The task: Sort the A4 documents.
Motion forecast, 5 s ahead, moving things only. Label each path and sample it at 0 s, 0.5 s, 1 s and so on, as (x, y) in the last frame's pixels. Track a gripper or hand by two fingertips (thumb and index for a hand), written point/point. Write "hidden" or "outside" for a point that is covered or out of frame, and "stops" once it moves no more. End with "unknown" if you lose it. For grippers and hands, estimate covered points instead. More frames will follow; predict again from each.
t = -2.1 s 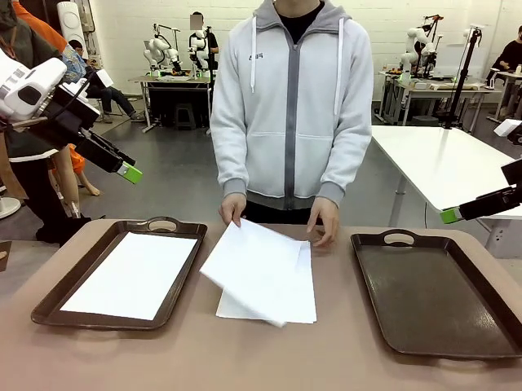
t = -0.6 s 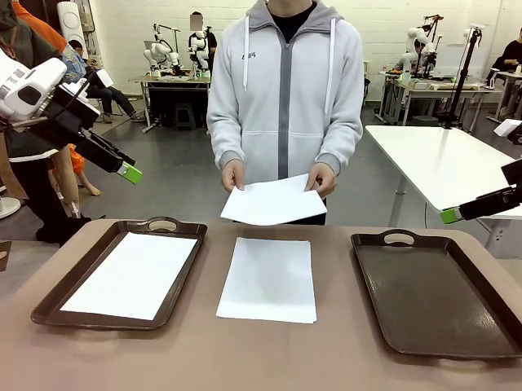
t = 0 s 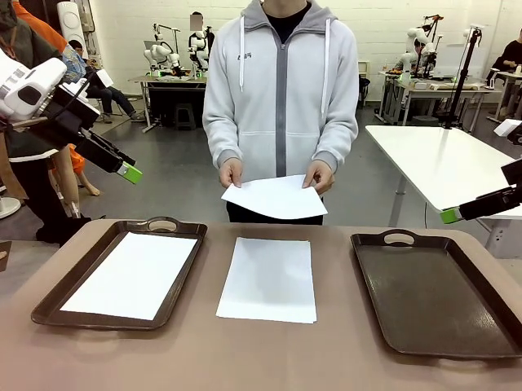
white A4 sheet: (275, 197) (272, 196) (268, 198) (264, 200) (259, 201) (259, 202) (258, 203) (257, 203) (257, 202) (269, 201) (270, 202)
hand on the left: (239, 187)/(231, 190) (237, 187)/(229, 190) (232, 187)/(224, 190) (228, 187)/(219, 190) (223, 187)/(214, 191) (225, 188)/(217, 191) (228, 188)/(220, 191) (229, 188)/(221, 190) (225, 186)/(217, 188) (230, 186)/(221, 189) (235, 188)/(227, 190)
hand on the right: (303, 187)/(312, 191) (302, 187)/(311, 191) (337, 195)/(354, 200) (372, 204)/(397, 210) (408, 213)/(440, 219) (412, 217)/(445, 225) (417, 222)/(449, 231) (419, 224)/(452, 235) (415, 223)/(447, 233) (412, 223)/(444, 232) (420, 225)/(452, 233)

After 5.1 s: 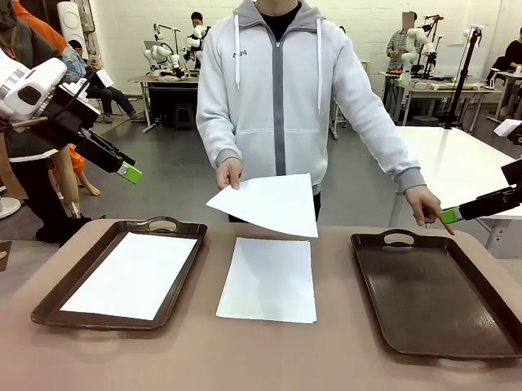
white A4 sheet: (270, 203) (276, 205) (275, 207) (272, 205) (276, 204) (277, 202) (278, 201) (280, 201) (282, 201) (279, 204) (277, 215)
hand on the left: (237, 188)/(228, 191) (243, 188)/(235, 191) (244, 188)/(236, 191) (241, 188)/(233, 191) (243, 187)/(235, 191) (244, 187)/(236, 191) (244, 187)/(236, 190) (246, 187)/(237, 190) (247, 187)/(239, 190) (247, 187)/(238, 190) (245, 191)/(239, 197)
robot's right gripper: (467, 212)/(444, 218) (447, 222)/(425, 222) (389, 233)/(371, 215) (345, 240)/(333, 210) (323, 231)/(315, 196) (306, 220)/(300, 184) (304, 218)/(301, 188) (300, 211)/(298, 197) (299, 205)/(299, 205) stops

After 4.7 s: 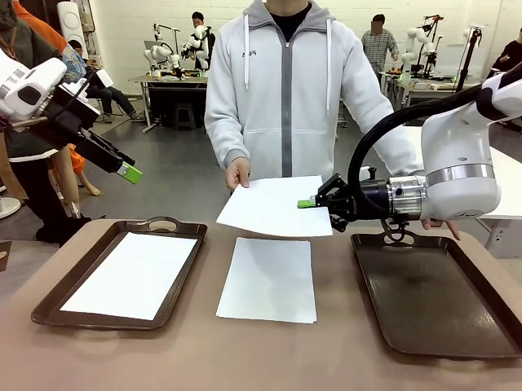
white A4 sheet: (277, 206) (277, 221) (278, 226) (279, 226) (288, 227) (330, 238) (372, 249) (391, 269) (409, 285) (420, 287) (426, 285)
hand on the left: (246, 187)/(238, 191) (244, 194)/(240, 202) (244, 195)/(238, 203) (235, 208)/(228, 213) (226, 220)/(219, 223) stops
robot's right gripper: (298, 207)/(298, 206) (298, 207)/(298, 206) (298, 207)/(298, 206) (298, 207)/(298, 206) (298, 207)/(298, 206) (337, 207)/(337, 206) (373, 220)/(373, 220) (395, 259)/(395, 259) (420, 276)/(420, 276) (432, 278)/(432, 278) (439, 277)/(439, 277)

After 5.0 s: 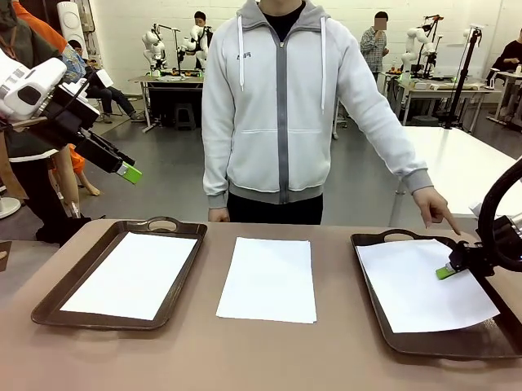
white A4 sheet: (426, 285) (428, 287) (430, 288) (431, 291) (433, 294) stops
hand on the right: (428, 227)/(460, 235) (428, 227)/(460, 235) (428, 227)/(460, 234) (393, 225)/(415, 231) (358, 223)/(371, 228) (329, 221)/(335, 225) stops
robot's right gripper: (439, 277)/(439, 277) (441, 279)/(441, 279) (446, 285)/(441, 281) (463, 282)/(446, 272) (491, 286)/(460, 275) (492, 274)/(459, 263) (493, 274)/(460, 263) (493, 274)/(460, 263) (493, 274)/(460, 263) (500, 271)/(467, 261) (473, 222)/(446, 224)

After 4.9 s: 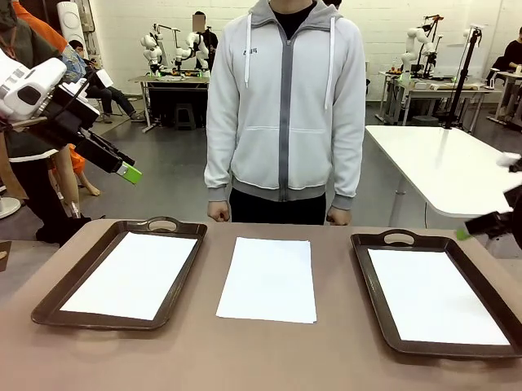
white A4 sheet: (270, 279) (270, 279) (270, 279) (270, 279) (270, 279) (270, 279) (270, 279) (269, 279) (269, 279) (268, 277) (263, 265)
hand on the left: (227, 220)/(219, 220) (227, 220)/(220, 220) (228, 220)/(220, 220) (228, 220)/(220, 220) (227, 220)/(220, 220) (227, 220)/(219, 220) (226, 221)/(219, 221) (234, 230)/(221, 231) (243, 242)/(224, 243) (249, 248)/(226, 250) (235, 232)/(224, 235)
hand on the right: (329, 220)/(334, 225) (327, 219)/(332, 224) (326, 219)/(331, 224) (327, 219)/(331, 225) (327, 220)/(332, 226) (326, 220)/(332, 226) (326, 221)/(331, 226) (318, 215)/(323, 221) (310, 208)/(313, 215) (303, 203)/(305, 211) (302, 206)/(303, 216)
robot's right gripper: (488, 236)/(458, 236) (437, 157)/(421, 162) (424, 162)/(414, 172) (426, 185)/(419, 199) stops

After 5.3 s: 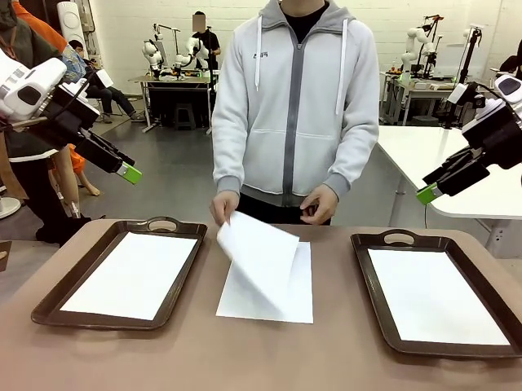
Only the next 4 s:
white A4 sheet: (261, 257) (273, 227) (285, 196) (280, 197) (282, 198) (287, 199) (290, 196) (286, 192) (286, 189)
hand on the left: (228, 223)/(223, 226) (239, 207)/(232, 210) (250, 191)/(242, 194) (253, 192)/(245, 195) (226, 193)/(212, 199) (176, 197)/(154, 207) (165, 201)/(139, 210) stops
hand on the right: (302, 208)/(303, 218) (306, 203)/(312, 210) (311, 199)/(321, 202) (313, 199)/(322, 204) (315, 201)/(325, 205) (321, 202)/(331, 204) (321, 198)/(332, 200) (317, 194)/(328, 196) (314, 190)/(326, 193)

